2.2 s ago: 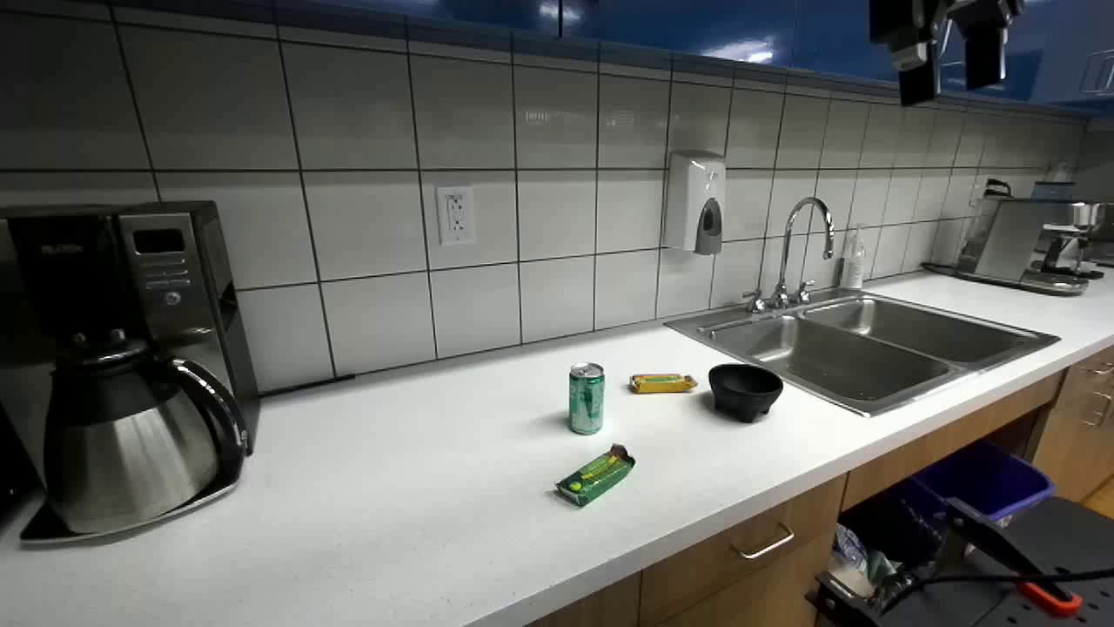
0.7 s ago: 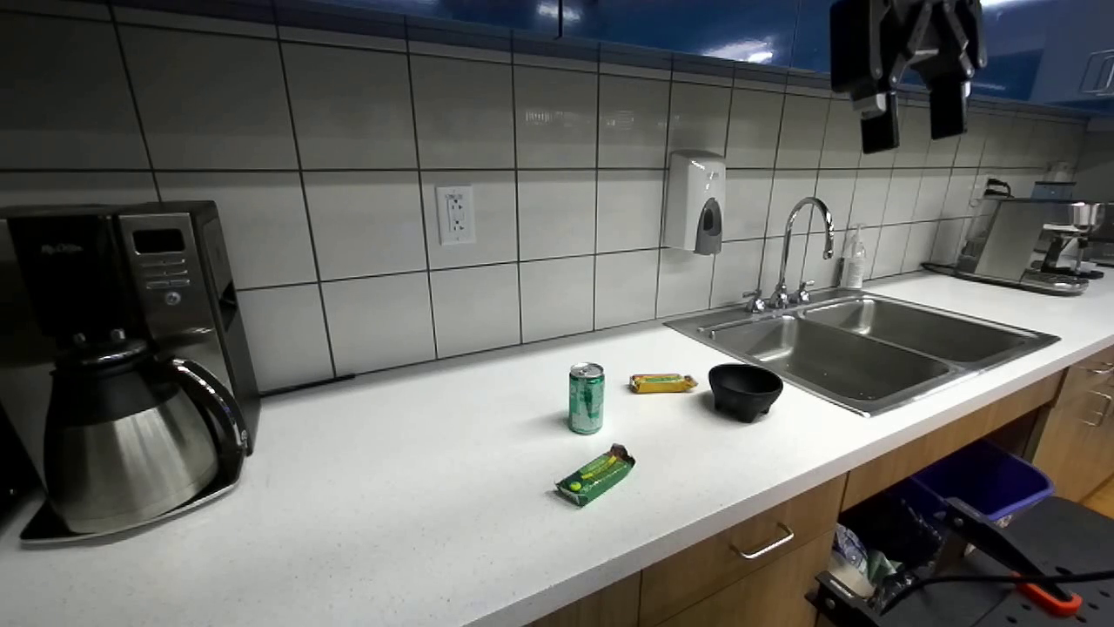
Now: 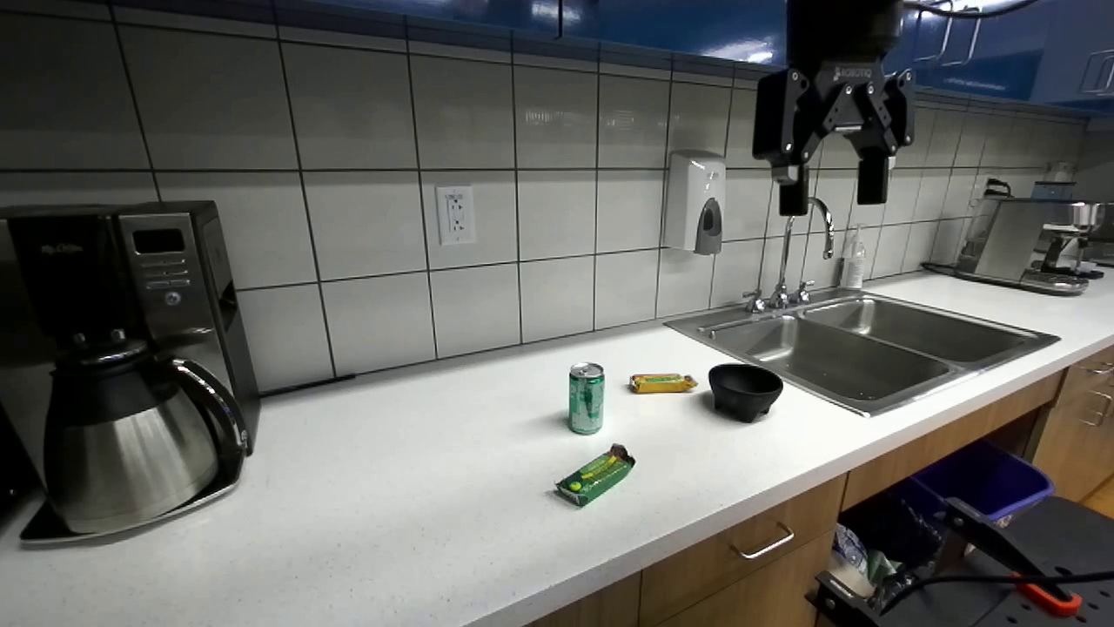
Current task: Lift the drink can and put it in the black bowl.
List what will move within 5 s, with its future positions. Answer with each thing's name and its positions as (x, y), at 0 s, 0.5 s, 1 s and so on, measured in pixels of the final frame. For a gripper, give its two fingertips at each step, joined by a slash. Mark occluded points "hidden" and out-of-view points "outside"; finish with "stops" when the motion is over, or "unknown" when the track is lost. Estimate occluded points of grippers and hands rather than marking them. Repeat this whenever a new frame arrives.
gripper: (864, 203)/(797, 214) (811, 249)/(747, 261) (770, 286)/(706, 300) (738, 324)/(673, 339) (707, 340)/(642, 353) (687, 352)/(624, 362) (683, 348)/(620, 358) (682, 359)/(619, 372) (679, 372)/(617, 385) (676, 384)/(618, 399) (667, 394)/(612, 409)

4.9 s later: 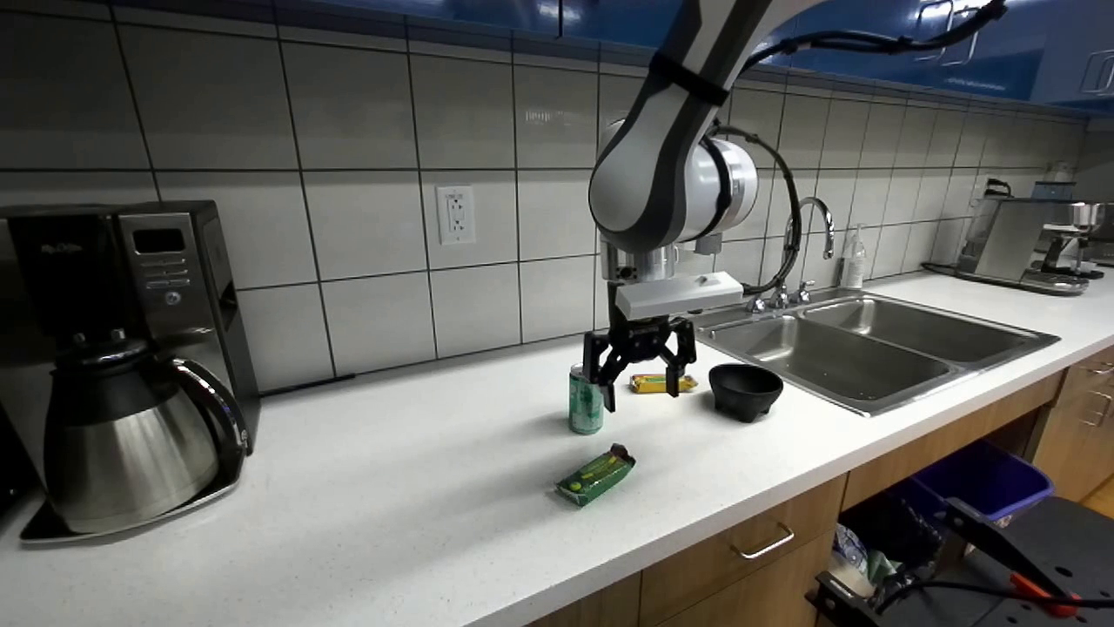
green drink can: (587, 399) (587, 399) (587, 399) (587, 399) (587, 399) (587, 399) (588, 398) (589, 396) (592, 395) (596, 384) (609, 364)
gripper: (669, 394)/(613, 409) (657, 389)/(602, 403) (641, 389)/(588, 402) (633, 391)/(581, 403) (628, 391)/(577, 403) (622, 393)/(572, 405) (620, 394)/(571, 405) (610, 398)/(577, 406) (612, 396)/(579, 404) (616, 386)/(582, 393) (628, 367)/(595, 374)

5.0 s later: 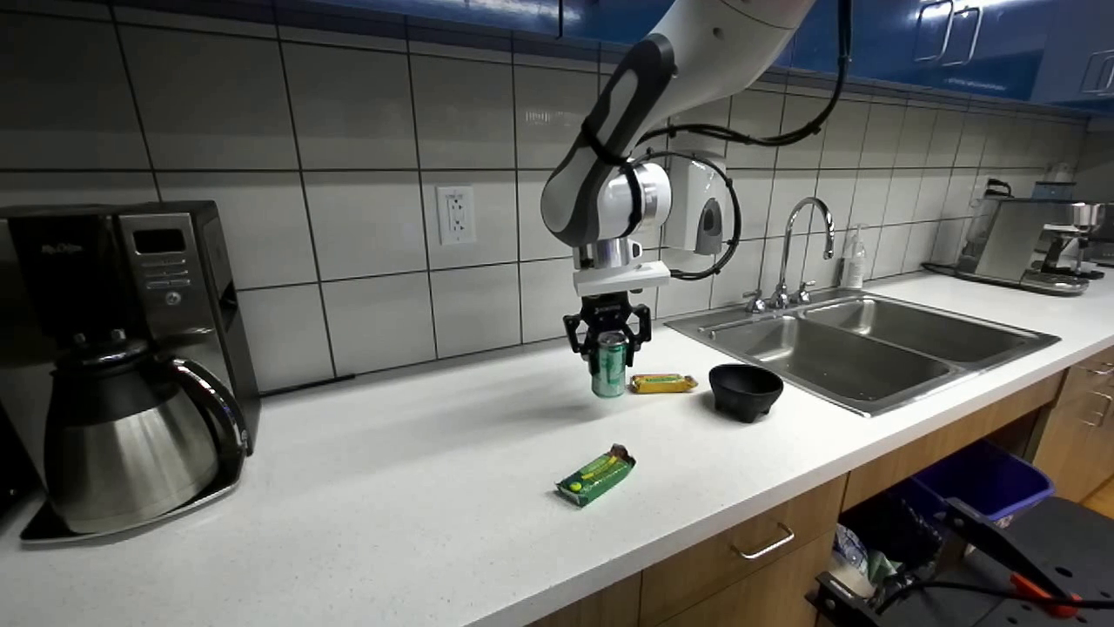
green drink can: (609, 364) (635, 351) (663, 339) (691, 338) (719, 338) (733, 346) (744, 356) (755, 366) (751, 371) (748, 376) (745, 380)
gripper: (628, 367)/(595, 374) (656, 354)/(622, 359) (684, 342)/(650, 347) (709, 341)/(674, 345) (739, 341)/(704, 345) (761, 346)/(724, 349) (775, 355)/(738, 359) (777, 373)/(740, 376) (771, 382)/(735, 385) (773, 369)/(722, 374) (765, 351)/(715, 356)

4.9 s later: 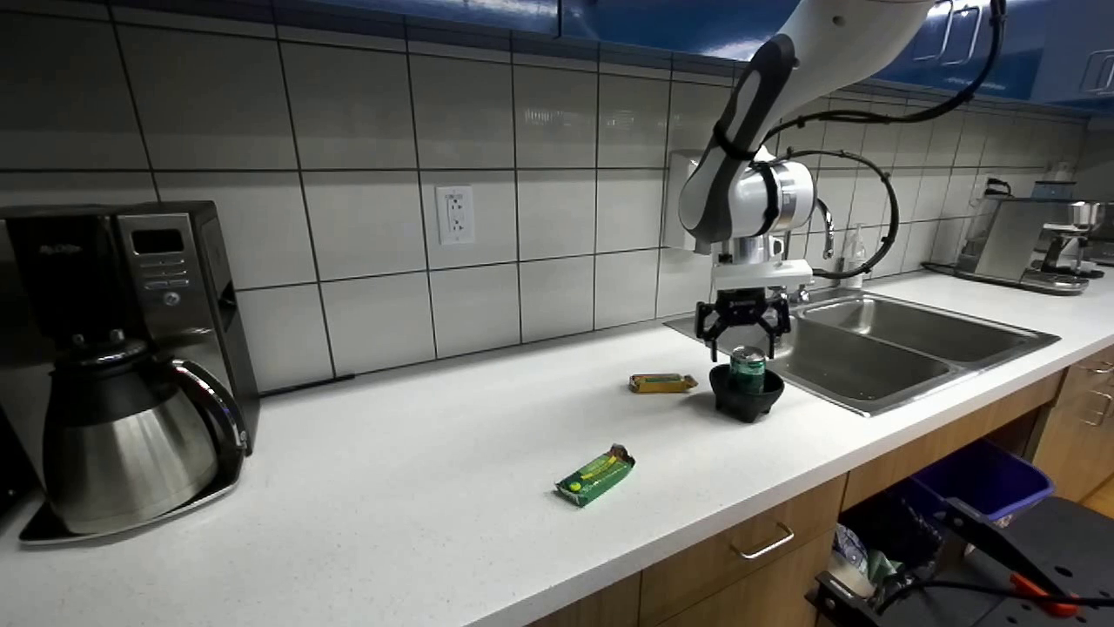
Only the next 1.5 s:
gripper: (769, 358)/(718, 362) (759, 336)/(709, 341) (761, 317)/(711, 322) (771, 289)/(719, 298)

